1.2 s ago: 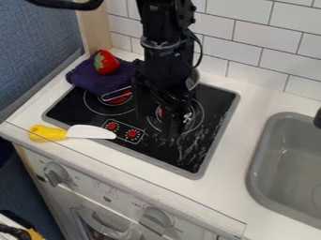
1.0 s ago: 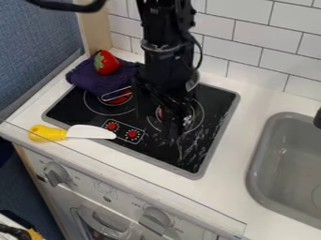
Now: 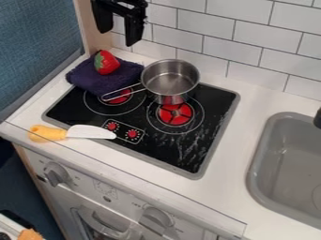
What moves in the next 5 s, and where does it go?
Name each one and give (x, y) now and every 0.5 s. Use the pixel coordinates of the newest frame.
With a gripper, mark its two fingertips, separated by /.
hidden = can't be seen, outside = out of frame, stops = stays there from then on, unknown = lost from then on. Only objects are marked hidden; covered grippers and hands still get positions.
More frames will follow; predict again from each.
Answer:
red toy strawberry: (106, 62) (106, 62) (105, 62) (104, 61) (103, 59) (99, 52) (95, 46) (58, 61) (38, 84) (34, 90) (27, 93)
black robot gripper: (104, 32)/(132, 45) (96, 40)/(122, 50) (89, 52)/(114, 62) (89, 57)/(113, 66) (89, 57)/(113, 65) (86, 53)/(109, 60) (83, 49)/(104, 55) (43, 65)/(72, 69) (22, 89)/(52, 91) (19, 95)/(48, 98) (12, 98)/(41, 100)

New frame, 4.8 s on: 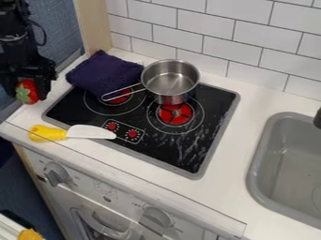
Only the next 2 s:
red toy strawberry: (29, 91) (28, 98) (29, 103) stops
black robot gripper: (14, 96)/(43, 99) (9, 101)/(41, 103) (5, 102)/(40, 103) (17, 89)/(55, 91) (41, 72)/(80, 77)

